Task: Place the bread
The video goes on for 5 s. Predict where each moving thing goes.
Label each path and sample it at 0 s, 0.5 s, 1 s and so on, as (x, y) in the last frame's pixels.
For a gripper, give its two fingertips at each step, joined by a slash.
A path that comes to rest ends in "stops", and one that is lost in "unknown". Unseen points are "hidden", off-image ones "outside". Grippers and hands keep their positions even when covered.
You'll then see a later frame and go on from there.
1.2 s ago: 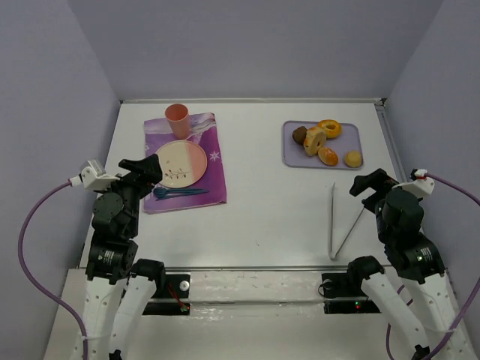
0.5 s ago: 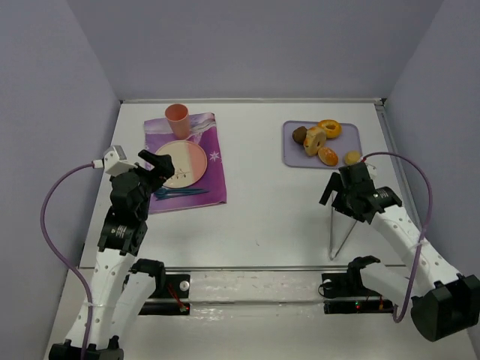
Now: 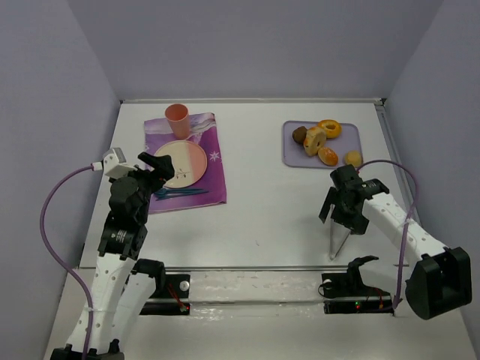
glazed oval bread roll: (328, 156) (328, 156) (328, 156) (328, 156) (328, 156) (328, 156) (328, 156) (329, 154) (327, 146) (288, 125) (181, 151)
metal tongs: (343, 220) (343, 220) (341, 219) (342, 209) (341, 182) (338, 168) (337, 162) (338, 163) (337, 161) (305, 147) (203, 163)
robot's left gripper: (147, 168)/(167, 155) (140, 169)/(160, 155) (134, 169)/(154, 153) (133, 169)/(153, 153) (139, 169)/(159, 153) (142, 168)/(162, 153) (141, 168)/(161, 153) (140, 167)/(161, 152) (141, 167)/(161, 152) (145, 171)/(164, 156) (143, 181)/(160, 165)
robot's right gripper: (326, 221)/(351, 231) (329, 224)/(354, 234) (323, 228)/(347, 237) (334, 219)/(340, 222) (332, 189)/(338, 191) (330, 174)/(339, 175) (335, 166)/(348, 166) (335, 170)/(350, 169) (337, 172)/(345, 171) (300, 156)/(307, 153) (202, 176)/(207, 171)

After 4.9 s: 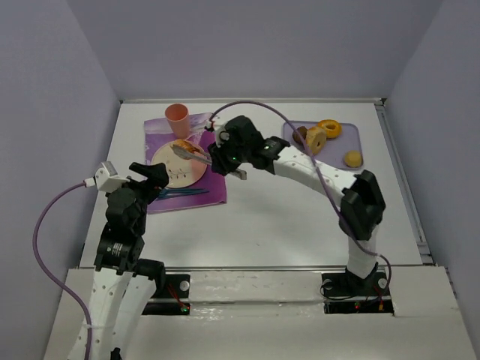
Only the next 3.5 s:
glazed oval bread roll: (185, 147) (169, 162) stops
metal tongs: (208, 160) (190, 171) (200, 165) (247, 163) (314, 198) (343, 218) (347, 226) (347, 228)
robot's right gripper: (211, 170)/(216, 165) (193, 181)/(200, 173) (193, 175)/(204, 164) (250, 169)/(265, 163) (307, 206)/(323, 210) (333, 220)/(348, 232) (332, 217)/(354, 234) (327, 176)/(353, 189)

